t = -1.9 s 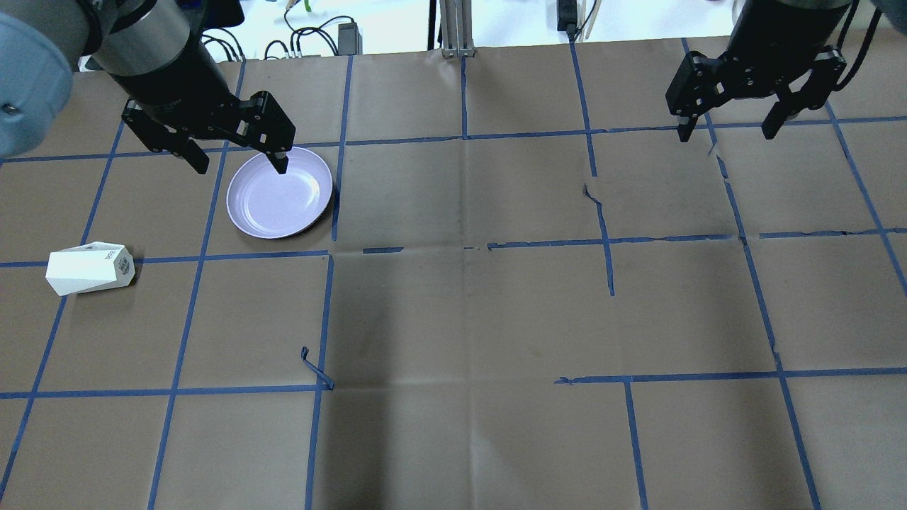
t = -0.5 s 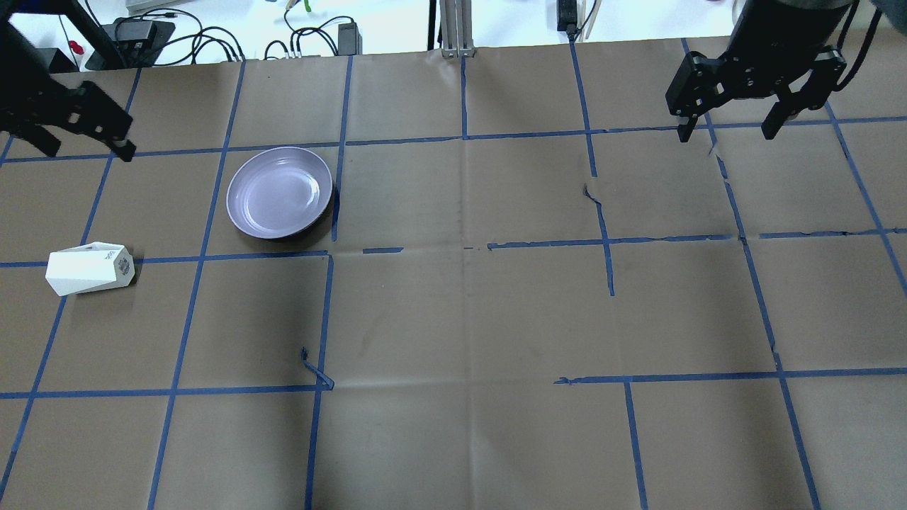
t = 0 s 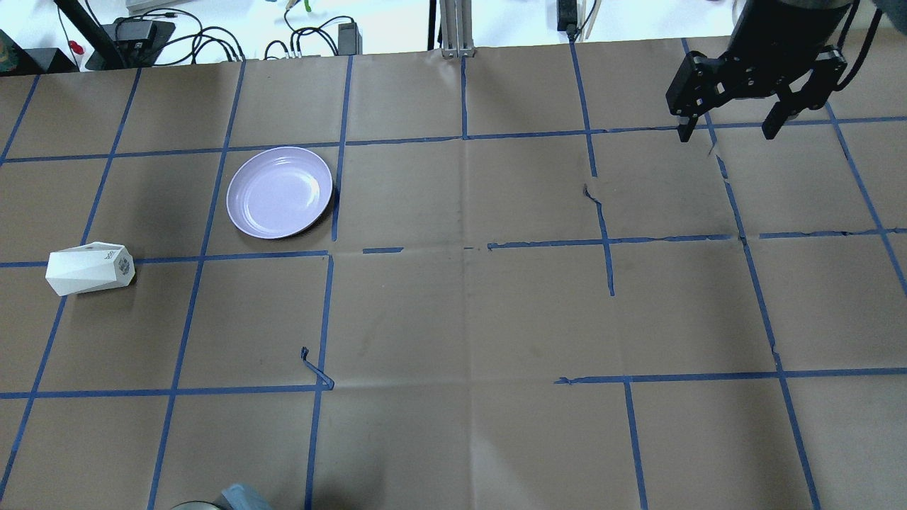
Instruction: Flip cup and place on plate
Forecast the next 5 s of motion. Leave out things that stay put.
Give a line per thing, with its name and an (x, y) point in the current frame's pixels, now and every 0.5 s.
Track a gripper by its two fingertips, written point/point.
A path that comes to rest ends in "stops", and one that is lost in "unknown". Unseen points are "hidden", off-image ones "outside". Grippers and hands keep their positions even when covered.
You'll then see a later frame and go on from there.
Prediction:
white faceted cup: (89, 268) (89, 268) (89, 268) (89, 268) (89, 268) (89, 268) (89, 268) (89, 268) (90, 269) (85, 262) (66, 242)
robot's left gripper: outside outside outside outside (19, 294)/(12, 274) (42, 299)/(24, 276) (56, 286)/(35, 263) (66, 277)/(46, 255) (68, 271)/(54, 256) (65, 264)/(64, 262) (47, 239)/(46, 238)

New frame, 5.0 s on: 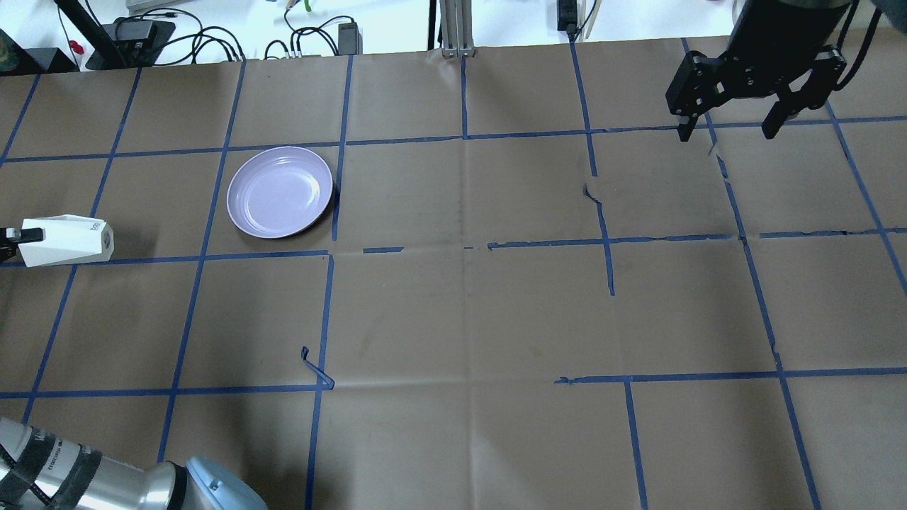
white faceted cup: (65, 241) (54, 222) (43, 202) (55, 168) (130, 134) (213, 155) (249, 176) (251, 188) (255, 196) stops
robot's left gripper: (43, 236)/(42, 234) outside (4, 190)/(4, 188) (49, 155)/(51, 155) (138, 117)/(141, 117) (237, 138)/(240, 138) (271, 169)/(273, 169) (264, 181)/(266, 181) (267, 186)/(269, 186) (261, 178)/(288, 181) (238, 147)/(289, 153)

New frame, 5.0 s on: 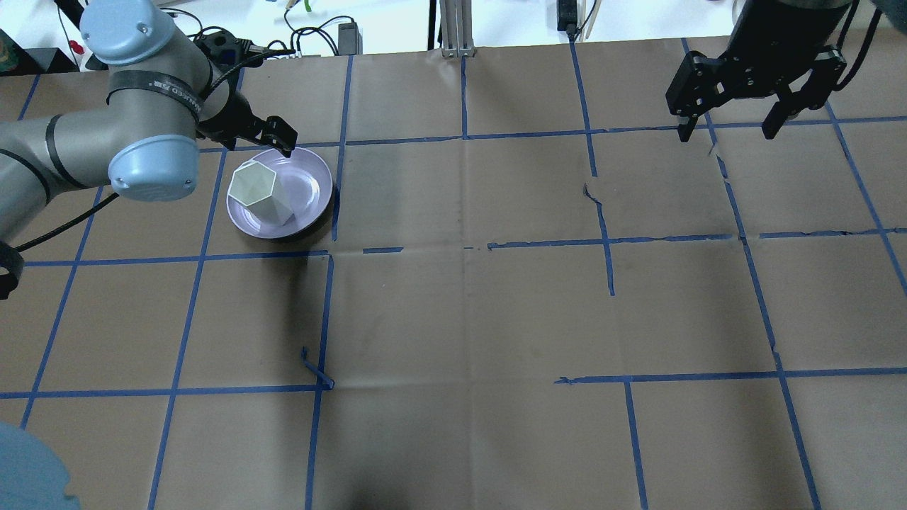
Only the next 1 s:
robot's left gripper: (237, 146)/(288, 153) (212, 145)/(272, 148) (220, 140)/(291, 147)

